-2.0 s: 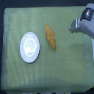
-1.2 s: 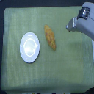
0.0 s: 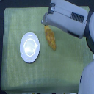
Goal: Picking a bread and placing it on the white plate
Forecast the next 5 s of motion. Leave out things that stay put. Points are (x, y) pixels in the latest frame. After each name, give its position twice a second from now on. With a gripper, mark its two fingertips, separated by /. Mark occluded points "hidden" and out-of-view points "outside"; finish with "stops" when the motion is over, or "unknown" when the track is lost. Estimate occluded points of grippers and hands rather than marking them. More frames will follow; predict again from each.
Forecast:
golden bread loaf: (50, 38) (50, 38) (50, 38) (50, 38) (50, 37) (51, 37) (52, 36) (52, 35) (52, 33) (51, 31) (45, 34)
robot gripper: (45, 26)/(57, 26) (45, 28)/(56, 29) (45, 31)/(55, 31) (45, 32)/(55, 33) (45, 33)/(55, 34) (46, 32)/(54, 33) (47, 31)/(53, 32) (48, 30)/(53, 30) (50, 28)/(53, 29) (48, 26)/(52, 26) (42, 29)/(46, 29)

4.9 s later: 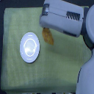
golden bread loaf: (47, 33) (38, 39) (30, 45) (28, 45) (29, 44) (30, 43) stops
robot gripper: (44, 28)/(47, 28) (35, 34)/(39, 34) (27, 39)/(30, 39) (25, 40)/(30, 40) (24, 39)/(32, 39) (23, 39)/(34, 38) (24, 30)/(36, 31) (32, 26)/(44, 28) (45, 27)/(57, 28) (58, 31)/(70, 32) (68, 34)/(79, 35)

